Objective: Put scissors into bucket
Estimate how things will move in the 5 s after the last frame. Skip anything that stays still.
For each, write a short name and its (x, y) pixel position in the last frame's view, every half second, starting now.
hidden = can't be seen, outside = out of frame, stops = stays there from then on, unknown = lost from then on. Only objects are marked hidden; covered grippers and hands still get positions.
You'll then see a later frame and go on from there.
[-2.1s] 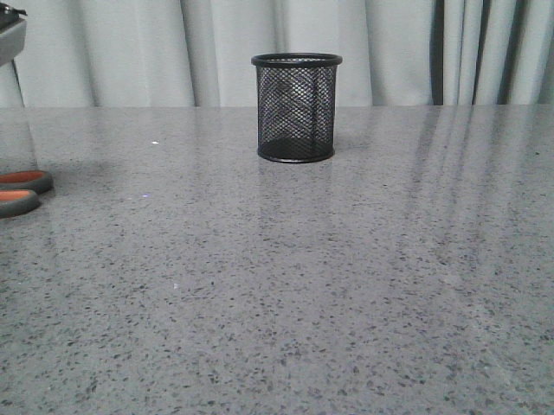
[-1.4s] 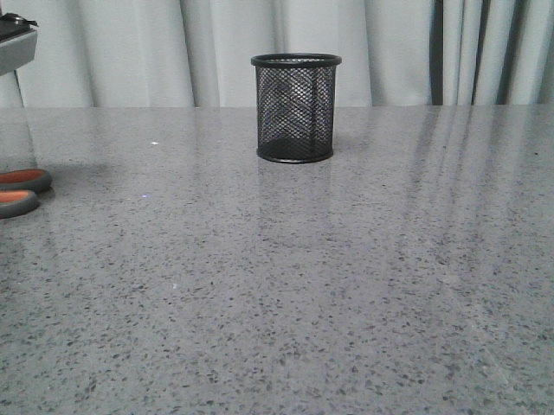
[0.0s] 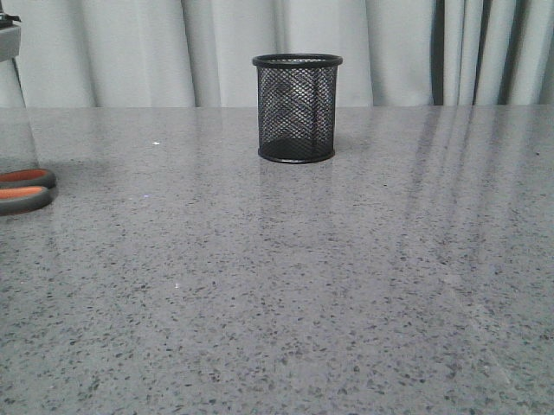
grey and orange scissors: (24, 190) (30, 108) hidden hidden hidden hidden hidden hidden (326, 16) (332, 29) (335, 41)

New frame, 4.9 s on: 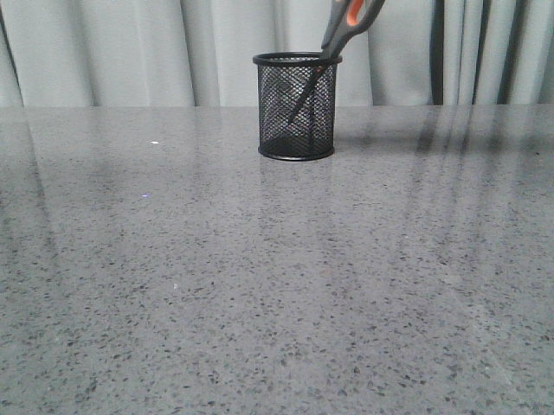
grey and orange scissors: (337, 39) (330, 48) stops

